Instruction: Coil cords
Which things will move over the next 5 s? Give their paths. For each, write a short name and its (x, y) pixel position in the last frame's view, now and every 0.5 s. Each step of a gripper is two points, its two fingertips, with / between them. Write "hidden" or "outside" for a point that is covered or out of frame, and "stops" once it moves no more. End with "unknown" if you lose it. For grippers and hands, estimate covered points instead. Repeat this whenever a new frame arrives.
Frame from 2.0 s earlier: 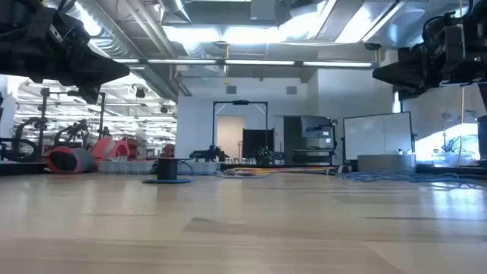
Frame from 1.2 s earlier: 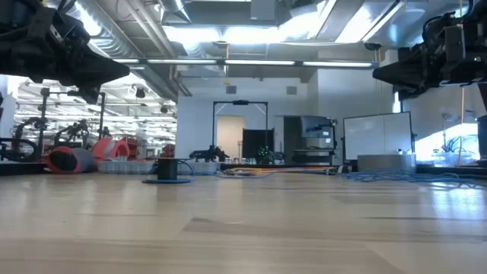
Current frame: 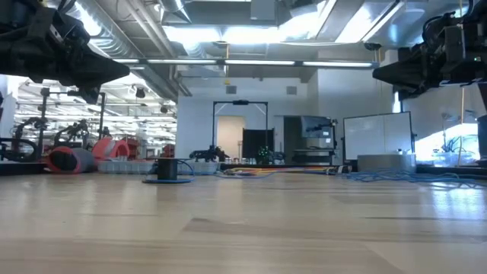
robot's left gripper: (129, 73)/(129, 72) (129, 73)/(129, 72) (129, 73)/(129, 72) (129, 73)/(129, 72) (129, 73)/(129, 72) (129, 73)/(129, 72) (129, 73)/(129, 72) (129, 73)/(129, 72) (129, 72)/(129, 71) (132, 57)/(131, 56) (145, 40)/(145, 39)
robot's right gripper: (374, 75)/(373, 77) (374, 75)/(373, 77) (374, 75)/(373, 77) (374, 75)/(373, 77) (373, 68)/(372, 70) (380, 52)/(381, 53) (383, 37)/(385, 38) (366, 32)/(367, 33) (321, 53)/(321, 54) (294, 73)/(295, 74) (271, 72)/(275, 78)

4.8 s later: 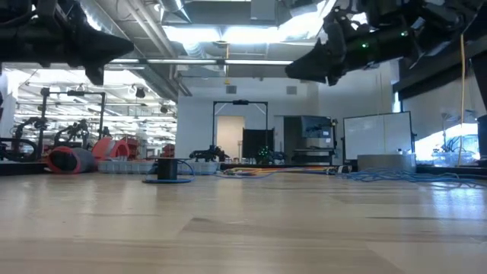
black cable spool: (167, 170) (167, 170) (167, 170) (167, 170) (167, 170) (167, 170) (170, 169) (176, 167) (182, 165) (188, 162) (193, 159)
robot's left gripper: (136, 47)/(136, 46) (163, 51)/(163, 51) (155, 86)/(154, 86) (161, 110)/(160, 110) (154, 124)/(143, 128) (155, 128)/(145, 134) (161, 156)/(151, 167) (177, 158)/(168, 170) (180, 159)/(180, 160) (191, 150)/(191, 150) (192, 149)/(192, 149)
robot's right gripper: (282, 70)/(285, 75) (265, 77)/(269, 82) (270, 65)/(267, 74) (275, 97)/(267, 101) (274, 96)/(267, 103) (277, 106)/(271, 112) (280, 110)/(273, 116) (279, 111)/(273, 115) (278, 110)/(272, 114) (279, 110)/(273, 115) (287, 91)/(280, 97)

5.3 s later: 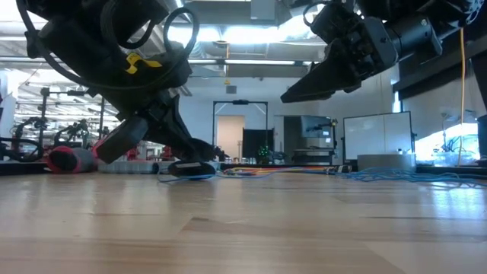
black cable spool: (193, 159) (195, 132) (201, 101) (226, 71) (258, 30) (261, 19) (263, 24) (269, 26) (274, 23) (277, 16) (278, 12)
blue cable: (356, 176) (356, 174) (357, 172) (359, 169) (361, 163) stops
robot's left gripper: (192, 149)/(192, 149) (195, 114)/(195, 114) (197, 85)/(197, 85) (224, 65)/(224, 65) (256, 9)/(256, 9) (255, 13)/(255, 13) (252, 19)/(252, 19) (266, 21)/(266, 21) (267, 16)/(267, 16) (268, 12)/(268, 12) outside
robot's right gripper: (289, 93)/(281, 100) (290, 89)/(282, 95) (292, 83)/(284, 90) (279, 26)/(274, 37) (267, 9)/(266, 18) (271, 13)/(267, 23) (308, 3)/(305, 15) (287, 55)/(289, 66) (265, 52)/(269, 62) (270, 69)/(270, 69) (272, 88)/(272, 88)

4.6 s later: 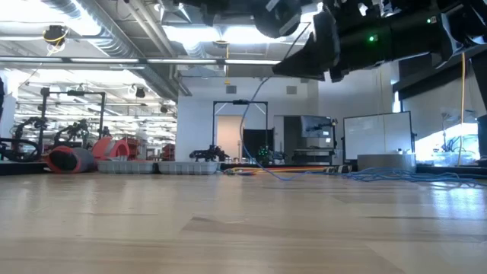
black cable spool: (278, 14) (278, 11) (278, 9) (273, 19) (266, 31) (261, 58) (275, 69) (288, 32) (283, 15) (276, 14) (269, 17)
robot's left gripper: (269, 8)/(269, 8) outside outside (268, 12)/(268, 12) (254, 31)/(254, 31) (253, 46)/(253, 46) (269, 58)/(269, 58) (279, 30)/(279, 30) (280, 8)/(280, 8) (261, 11)/(261, 11) (260, 12)/(260, 12)
robot's right gripper: (273, 72)/(273, 72) (265, 85)/(265, 85) (251, 79)/(251, 80) (261, 77)/(261, 77) (277, 77)/(277, 77) (275, 64)/(275, 64) (261, 34)/(261, 35) (254, 51)/(254, 51) (259, 64)/(259, 64) (275, 81)/(275, 81) (275, 85)/(276, 86)

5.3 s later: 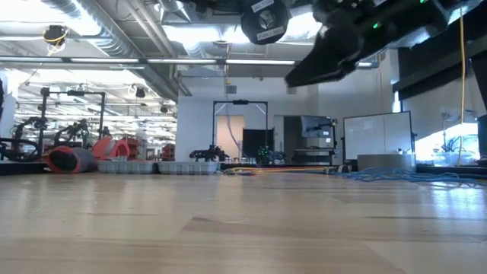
black cable spool: (265, 19) (267, 11) (267, 11) (267, 12) (267, 12) (262, 9) (255, 43) (264, 61) (275, 56) (274, 21) (261, 27)
blue cable: (362, 161) (363, 161) (363, 161) (363, 161) (363, 161) (367, 161) (373, 162) (374, 161) (371, 160) stops
robot's left gripper: (260, 9)/(260, 9) (261, 3)/(261, 3) (261, 3)/(261, 3) (261, 2)/(261, 2) (261, 3)/(261, 3) outside (252, 31)/(252, 31) (260, 49)/(260, 49) (270, 44)/(270, 44) (268, 9)/(268, 9) (250, 16)/(250, 16)
robot's right gripper: (287, 80)/(289, 84) (307, 104)/(309, 105) (266, 109)/(267, 112) (228, 103)/(236, 104) (229, 106)/(231, 106) (274, 95)/(275, 95) (300, 61)/(300, 61) (285, 34)/(286, 34) (254, 42)/(254, 42) (262, 77)/(262, 77) (275, 88)/(275, 88)

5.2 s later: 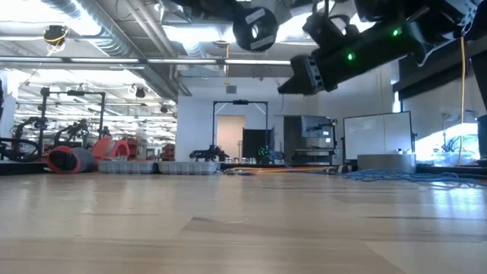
black cable spool: (256, 29) (256, 26) (256, 25) (254, 34) (252, 47) (259, 66) (270, 59) (266, 29) (262, 32) stops
robot's left gripper: (250, 16)/(250, 16) (251, 15)/(251, 15) (251, 15)/(251, 15) (251, 15)/(251, 15) (246, 35)/(246, 35) (254, 52)/(254, 52) (265, 47)/(265, 47) (260, 15)/(260, 15) (256, 20)/(256, 20) stops
robot's right gripper: (279, 92)/(281, 91) (276, 76)/(281, 77) (254, 107)/(261, 106) (261, 108)/(262, 108) (290, 79)/(290, 79) (273, 47)/(273, 47) (245, 45)/(245, 45) (254, 78)/(255, 79) (257, 83)/(261, 84) (269, 87)/(274, 89) (269, 84)/(274, 90)

